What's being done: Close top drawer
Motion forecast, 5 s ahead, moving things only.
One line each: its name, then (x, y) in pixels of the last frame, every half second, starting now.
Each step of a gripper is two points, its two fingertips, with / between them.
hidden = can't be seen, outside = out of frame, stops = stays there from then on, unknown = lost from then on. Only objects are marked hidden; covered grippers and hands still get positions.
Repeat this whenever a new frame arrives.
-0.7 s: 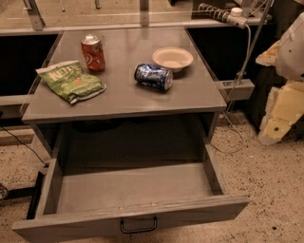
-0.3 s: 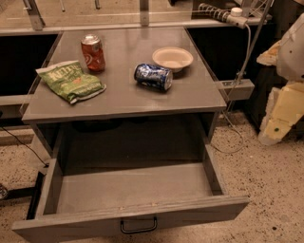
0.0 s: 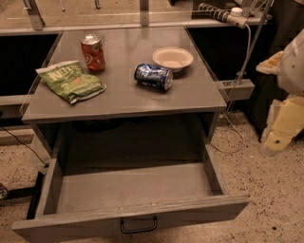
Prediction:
robot gripper with yellow fingers: (257, 69)/(266, 153) (249, 111)/(255, 162) (244, 155)/(246, 169) (242, 158)/(244, 166) (236, 164)/(238, 171) (214, 181)/(216, 187) (204, 199)/(206, 205) (201, 215)/(204, 221) (198, 217)/(200, 223) (194, 215)/(196, 220) (194, 211)/(196, 228)

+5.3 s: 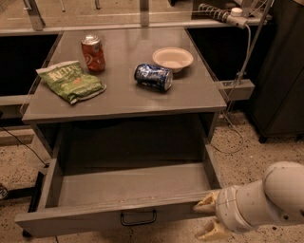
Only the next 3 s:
gray top drawer: (132, 176) (131, 164) (131, 151) (130, 149) (130, 149) (130, 144) (130, 138)
robot gripper with yellow fingers: (194, 208)/(196, 236) (190, 188)/(195, 229) (187, 168)/(193, 222) (181, 166)/(183, 192) (180, 164)/(181, 171) (179, 155)/(183, 188) (181, 141)/(189, 199)

